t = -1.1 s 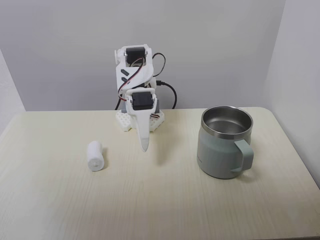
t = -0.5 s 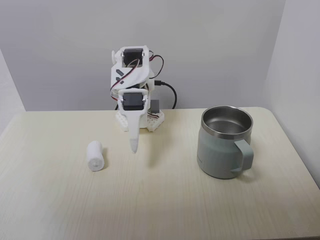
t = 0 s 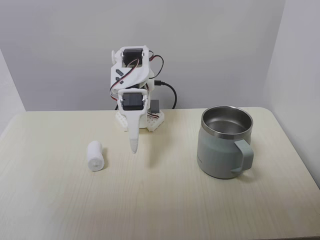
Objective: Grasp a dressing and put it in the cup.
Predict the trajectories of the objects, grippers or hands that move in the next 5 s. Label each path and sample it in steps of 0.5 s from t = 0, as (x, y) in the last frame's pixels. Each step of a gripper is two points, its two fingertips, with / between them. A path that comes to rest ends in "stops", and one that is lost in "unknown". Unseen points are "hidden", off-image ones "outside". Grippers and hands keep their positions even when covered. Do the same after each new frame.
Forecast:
white gauze roll: (95, 156) (95, 156) (95, 156) (95, 156) (95, 156) (94, 156) (86, 156) (99, 152) (118, 146) (197, 107) (233, 106)
white robot gripper: (134, 153)/(134, 149) (125, 133)/(135, 129) (116, 112)/(135, 109) (93, 113)/(118, 112) (73, 133)/(100, 133) (75, 152)/(100, 153) (75, 157)/(93, 157) (91, 154)/(106, 154) (110, 149)/(125, 148) (190, 111)/(205, 109) (230, 102)/(252, 98)

